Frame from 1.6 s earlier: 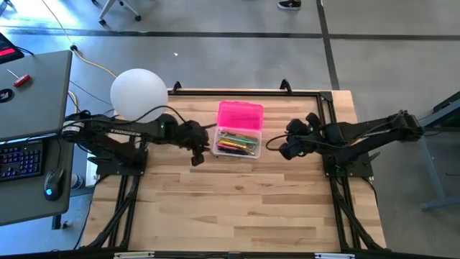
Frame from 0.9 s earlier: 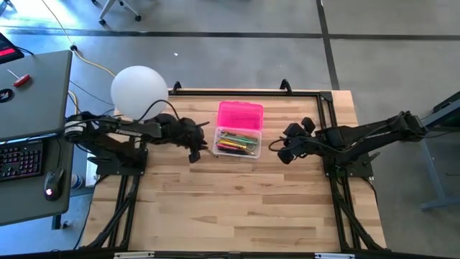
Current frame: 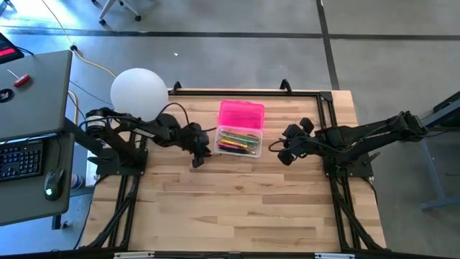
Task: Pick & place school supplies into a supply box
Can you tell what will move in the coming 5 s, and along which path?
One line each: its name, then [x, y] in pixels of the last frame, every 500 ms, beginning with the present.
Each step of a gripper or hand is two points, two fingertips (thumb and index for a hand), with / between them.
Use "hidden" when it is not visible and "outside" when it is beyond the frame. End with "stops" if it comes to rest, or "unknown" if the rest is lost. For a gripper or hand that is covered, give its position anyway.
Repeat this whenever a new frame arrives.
tan pencil: [205, 154] [209, 160] [213, 165] [214, 166] [214, 166] [214, 166] [214, 166] [214, 166] [214, 166] [223, 170] [239, 165]
robot's left gripper: [211, 154]/[211, 158] [211, 162]/[212, 166] [209, 167]/[210, 171] [209, 168]/[211, 171] [210, 167]/[213, 170] [212, 161]/[215, 165] [215, 160]/[218, 163] [215, 160]/[217, 163] [216, 161]/[217, 161] [228, 170]/[228, 171] [243, 161]/[244, 163]

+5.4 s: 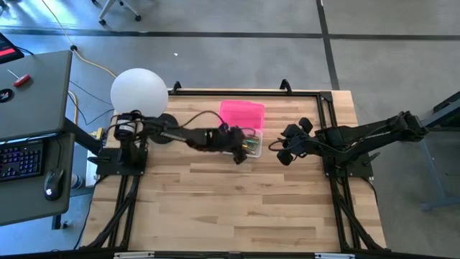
tan pencil: [247, 143] [244, 143] [241, 143] [238, 144] [236, 145] [236, 145] [236, 145] [236, 145] [236, 145] [231, 142] [222, 139]
robot's left gripper: [242, 142]/[244, 144] [241, 139]/[242, 141] [240, 137]/[243, 141] [244, 128]/[247, 134] [232, 118]/[236, 124] [229, 95]/[233, 102] [214, 91]/[219, 98] [211, 88]/[216, 96] stops
robot's right gripper: [278, 138]/[280, 135] [278, 138]/[280, 135] [278, 138]/[280, 135] [271, 134]/[274, 131] [266, 122]/[267, 121] [260, 111]/[261, 109] [250, 105]/[251, 101] [250, 105]/[252, 102] [255, 106]/[256, 103] [256, 108]/[257, 106] [257, 109]/[257, 108]

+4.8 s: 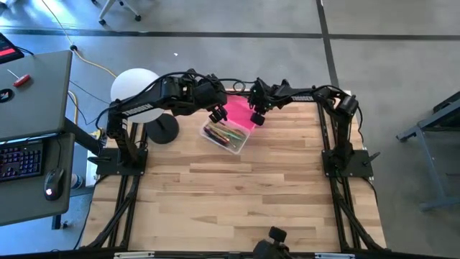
clear supply box with pink lid: [232, 124] [232, 127] [229, 136] [225, 155] [224, 160] [224, 160] [224, 160] [224, 165] [229, 162] stops
tan pencil: [222, 137] [222, 142] [219, 151] [216, 172] [216, 176] [217, 176] [217, 176] [218, 176] hidden hidden hidden
robot's left gripper: [211, 88]/[216, 95] [211, 88]/[216, 95] [209, 102]/[215, 108] [209, 140]/[216, 146] [215, 193]/[219, 201] [218, 186]/[222, 191] [219, 183]/[223, 188] [219, 181]/[224, 186] [219, 179]/[224, 185] [222, 175]/[227, 181] [208, 162]/[213, 167]
robot's right gripper: [256, 109]/[257, 109] [256, 107]/[256, 107] [251, 117]/[251, 117] [245, 137]/[245, 137] [246, 139]/[246, 139] [245, 141]/[245, 141] [243, 144]/[243, 144] [241, 157]/[242, 157] [239, 183]/[239, 178] [237, 174]/[239, 168] [244, 173]/[245, 168]

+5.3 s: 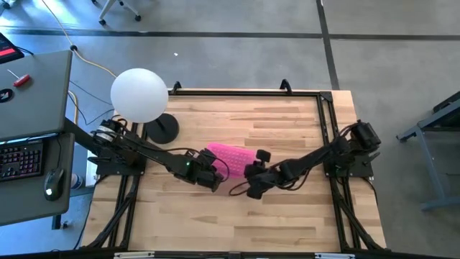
robot's left gripper: [208, 163]/[214, 168] [209, 162]/[214, 167] [203, 153]/[209, 157] [211, 162]/[217, 166] [223, 167]/[228, 171] [225, 166]/[230, 170] [203, 150]/[207, 158] [175, 155]/[176, 163] [175, 165]/[172, 174] [169, 159]/[166, 168] [174, 154]/[174, 163]
robot's right gripper: [246, 176]/[247, 170] [246, 173]/[247, 167] [261, 166]/[263, 160] [260, 175]/[261, 169] [260, 175]/[261, 169] [260, 175]/[261, 169] [275, 170]/[275, 164] [294, 165]/[293, 158] [296, 162]/[295, 156] [311, 153]/[309, 147] [307, 159]/[305, 152]

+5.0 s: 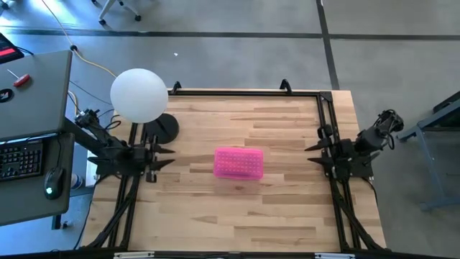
black-gloved hand: outside outside outside outside outside outside outside outside [16, 236]/[29, 222] [32, 203]/[44, 192] [41, 183]/[52, 173]

